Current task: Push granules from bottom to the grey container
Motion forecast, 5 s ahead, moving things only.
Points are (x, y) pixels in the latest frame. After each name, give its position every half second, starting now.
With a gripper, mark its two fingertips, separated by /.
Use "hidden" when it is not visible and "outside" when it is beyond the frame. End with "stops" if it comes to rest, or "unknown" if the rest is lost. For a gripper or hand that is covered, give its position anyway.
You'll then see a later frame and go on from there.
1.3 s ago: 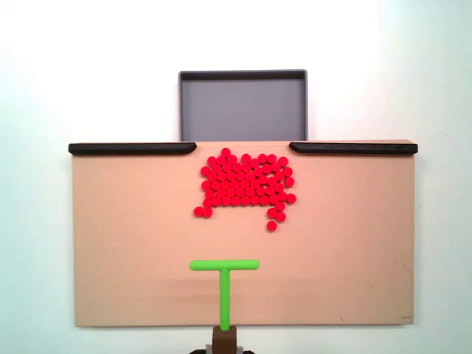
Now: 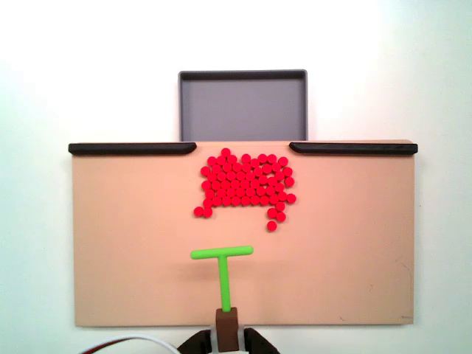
green T-shaped pusher with brown handle: (225, 296) (231, 296) (244, 296) (259, 297) (277, 298) (305, 304) (302, 302) (298, 300) (286, 304) (285, 295) (284, 273)
black robot gripper: (211, 330)/(245, 328) (216, 330)/(250, 329) (229, 330)/(263, 329) (243, 330)/(277, 330) (263, 332)/(297, 332) (291, 337)/(326, 337) (289, 335)/(323, 333) (288, 333)/(321, 329) (277, 335)/(310, 330) (276, 327)/(308, 321) (275, 303)/(306, 297)

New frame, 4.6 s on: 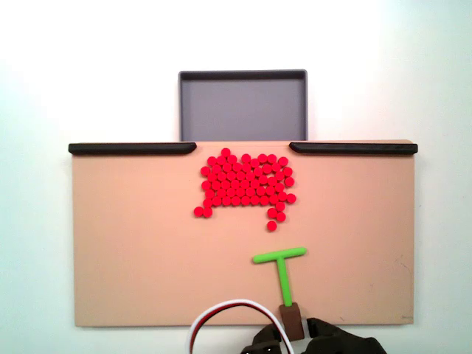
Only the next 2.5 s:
green T-shaped pusher with brown handle: (285, 293) (284, 268) (283, 242) (273, 244) (268, 290) (258, 313)
black robot gripper: (276, 325)/(308, 319) (275, 298)/(306, 292) (274, 271)/(304, 266) (264, 273)/(296, 268) (257, 327)/(291, 322) (240, 353)/(277, 353)

